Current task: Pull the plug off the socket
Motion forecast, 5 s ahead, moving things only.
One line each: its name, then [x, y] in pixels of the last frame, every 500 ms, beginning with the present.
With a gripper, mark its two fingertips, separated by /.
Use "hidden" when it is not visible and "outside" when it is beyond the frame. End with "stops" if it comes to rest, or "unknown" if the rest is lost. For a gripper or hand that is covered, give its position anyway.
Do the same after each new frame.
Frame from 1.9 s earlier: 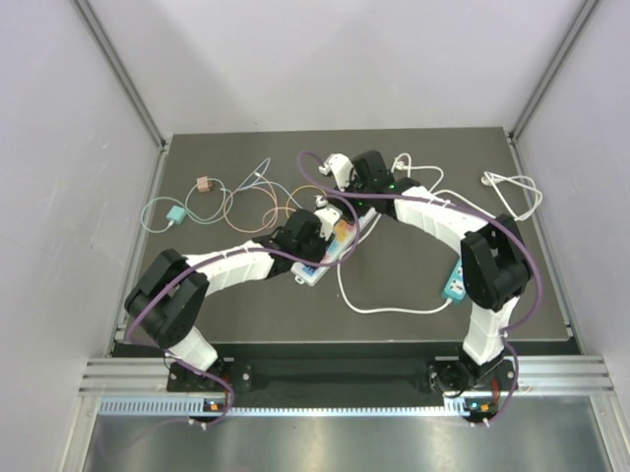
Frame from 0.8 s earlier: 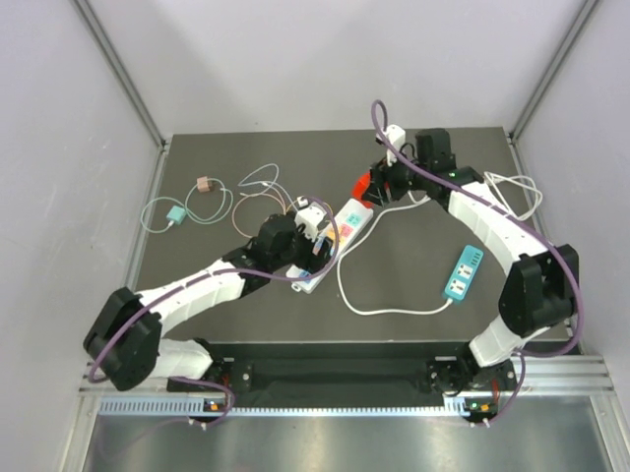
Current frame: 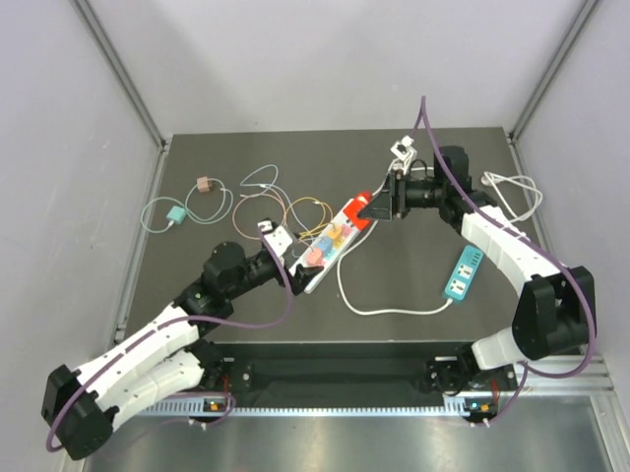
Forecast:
red cube plug: [359, 209] [361, 213] [362, 213] [363, 214] [363, 214] [354, 217] [334, 220] [236, 193] hidden hidden [202, 222]
robot's left gripper: [301, 237]/[323, 266] [328, 218]/[347, 251] [350, 204]/[369, 239] [361, 200]/[381, 236] [360, 201]/[378, 229] [361, 202]/[376, 227] [332, 212]/[351, 233] [226, 198]/[250, 196] [196, 234]/[215, 221] [194, 236]/[212, 223] [185, 225]/[205, 211]
robot's right gripper: [358, 214]/[364, 210] [360, 216]/[364, 215] [362, 216]/[364, 216] [362, 216]/[364, 218] [362, 214]/[364, 217] [362, 212]/[365, 216] [384, 210]/[391, 203] [407, 210]/[418, 199] [410, 213]/[421, 201] [414, 213]/[424, 201] [416, 212]/[427, 200]

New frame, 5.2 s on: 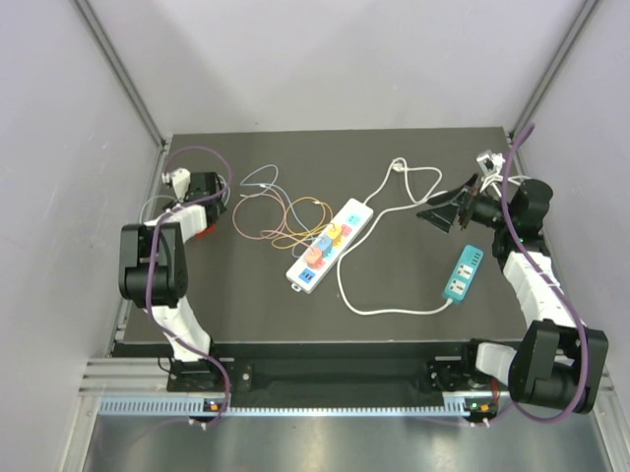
white power strip: [330, 245] [330, 245] [330, 245] [330, 245] [330, 245] [330, 245] [330, 244] [333, 243] [329, 248] [337, 253] [345, 256]
pink charger plug with cable: [314, 256] [314, 256] [314, 256] [314, 256] [314, 256] hidden hidden hidden hidden hidden [328, 260]
blue charger plug with cable: [324, 244] [324, 244] [324, 244] [324, 244] [324, 244] [324, 244] hidden hidden [327, 244] [333, 245] [341, 247]
yellow charger plug with cable: [334, 232] [334, 232] [334, 232] [334, 232] [334, 232] [334, 232] [334, 232] [337, 230] [334, 232] [343, 235] [352, 238]
robot's left gripper: [184, 229]/[208, 212] [192, 209]/[220, 194] [274, 225]/[299, 230] [293, 254]/[316, 261] [295, 257]/[319, 264] [306, 252]/[324, 259] [310, 253]/[322, 259] [316, 250]/[325, 255] [317, 248]/[326, 253] [323, 249]/[332, 254] [331, 251]/[339, 255]
robot's right gripper: [417, 211]/[428, 200] [415, 220]/[424, 205] [399, 242]/[408, 221] [401, 245]/[410, 223] [401, 245]/[410, 224] [401, 246]/[410, 224] [401, 246]/[410, 224] [401, 246]/[410, 225] [395, 235]/[408, 221] [375, 225]/[392, 234] [370, 230]/[383, 248]

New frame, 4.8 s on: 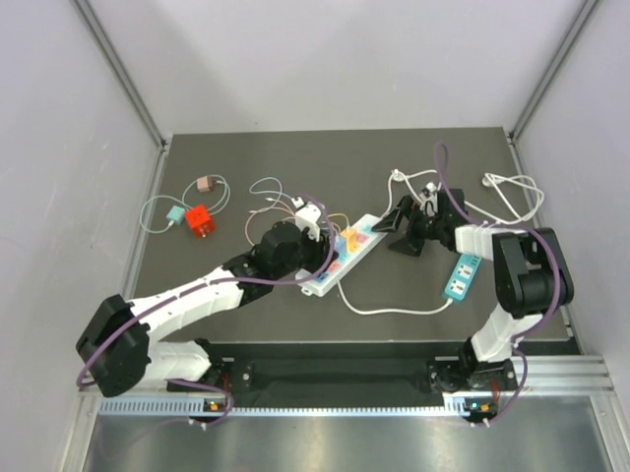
white power strip: [343, 255] [348, 258] [360, 255] [372, 252] [384, 245] [393, 236] [397, 234] [396, 238] [395, 239] stops
pink charger plug with cable: [326, 260] [332, 260] [336, 259] [339, 258] [334, 257] [295, 230] [234, 177] [55, 97] hidden hidden hidden
blue charger plug with cable: [339, 246] [344, 248] [352, 252] [361, 256] [370, 250] [379, 241] [383, 238] [382, 241] stops
yellow charger plug with cable: [350, 237] [355, 240] [364, 242] [373, 243] [383, 237] [392, 229] [397, 226] [396, 229] [396, 230] stops
robot's left gripper: [329, 250]/[337, 254] [334, 251]/[342, 255] [340, 257]/[347, 262] [343, 259]/[351, 265] [334, 258]/[342, 265] [308, 239]/[316, 248] [247, 165]/[257, 179] [53, 71]/[65, 86] outside outside outside
robot's right gripper: [372, 229]/[387, 245] [367, 231]/[372, 242] [378, 216]/[380, 221] [391, 220]/[393, 224] [406, 213]/[409, 217] [422, 204]/[425, 208] [422, 205]/[425, 209] [420, 210]/[423, 215] stops

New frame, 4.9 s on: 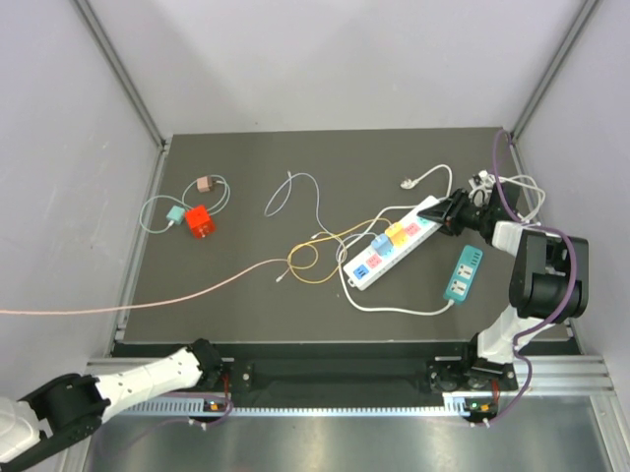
white power strip: [395, 243] [395, 244] [395, 252] [392, 257] stops
pink charger plug with cable: hidden [193, 93] [231, 110] [258, 118] [275, 119] [258, 120] [247, 130] [258, 149] [250, 158] [242, 167] [248, 173]
robot's left gripper: outside [181, 79]/[198, 82] [235, 102]/[251, 106] [253, 105]/[268, 110] [271, 106]/[285, 112] [250, 105]/[263, 111] [239, 109]/[251, 115] [270, 142]/[282, 149] [309, 166]/[319, 176] [246, 153]/[257, 164] [256, 156]/[268, 166]
robot's right gripper: [420, 215]/[422, 219] [418, 215]/[421, 220] [411, 221]/[427, 232] [423, 223]/[444, 216] [388, 281]/[377, 246] [332, 299]/[319, 270] [331, 287]/[331, 287] [341, 228]/[341, 228] [326, 180]/[326, 180] [331, 136]/[331, 136] [333, 220]/[333, 220]

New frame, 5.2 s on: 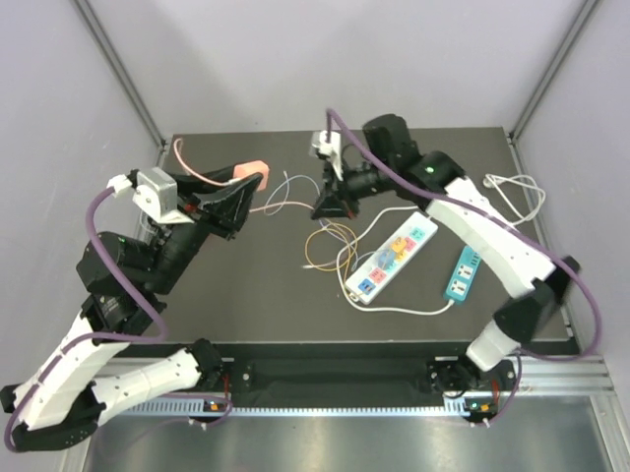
pink charger plug with cable: [251, 176] [216, 183] [220, 207] hidden hidden [189, 235] [188, 239] stops
robot's left gripper: [250, 163]/[263, 171] [213, 175]/[228, 178] [210, 210]/[224, 209] [184, 195]/[195, 191] [182, 220]/[189, 213] [182, 241]/[191, 230] [173, 234]/[194, 211] [190, 222]/[214, 206] [285, 224]/[309, 234] [350, 246]/[367, 263] [359, 249]/[376, 264]
robot's right gripper: [310, 216]/[310, 216] [220, 182]/[220, 182] [208, 228]/[221, 216] [279, 179]/[289, 156] [351, 202]/[359, 173] [379, 223]/[388, 201] [392, 221]/[402, 197] [403, 250]/[406, 217] [416, 260]/[416, 227] [424, 261]/[425, 228] [424, 261]/[425, 228]

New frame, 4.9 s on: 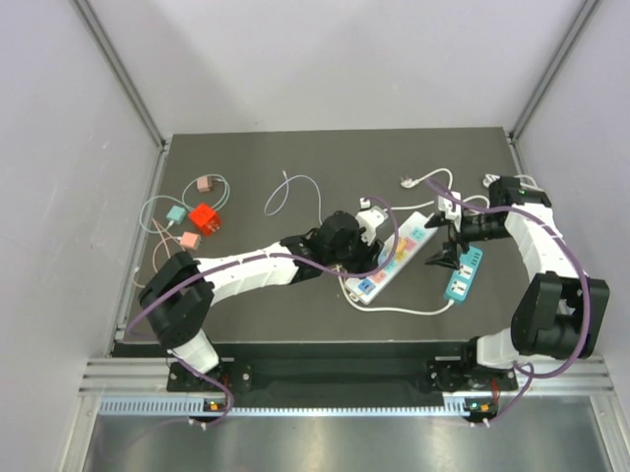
white power strip: [391, 258] [391, 258] [391, 258] [391, 258] [389, 256] [379, 250] [382, 237] [386, 231] [393, 230] [407, 233] [406, 240]
blue charger plug with cable: [386, 257] [386, 257] hidden hidden hidden hidden hidden hidden hidden [361, 206] [326, 158]
yellow charger plug with cable: [398, 245] [398, 245] [398, 245] [398, 245] [396, 244] [384, 238] [386, 224] [389, 218] [394, 219] [405, 227] [403, 232]
robot's left gripper: [362, 253]/[377, 266] [359, 244]/[378, 261] [372, 246]/[390, 263] [374, 253]/[389, 268] [381, 256]/[389, 263] [369, 249]/[377, 255] [369, 236]/[378, 242] [375, 231]/[384, 237] [376, 236]/[385, 241] [363, 217]/[373, 222] [310, 143]/[322, 148]
robot's right gripper: [424, 261]/[425, 228] [424, 262]/[424, 230] [426, 263]/[425, 231] [428, 257]/[430, 225] [430, 255]/[432, 224] [424, 221]/[434, 204] [424, 189]/[438, 198] [410, 194]/[418, 205] [407, 203]/[408, 206] [425, 205]/[427, 208] [423, 214]/[425, 218]

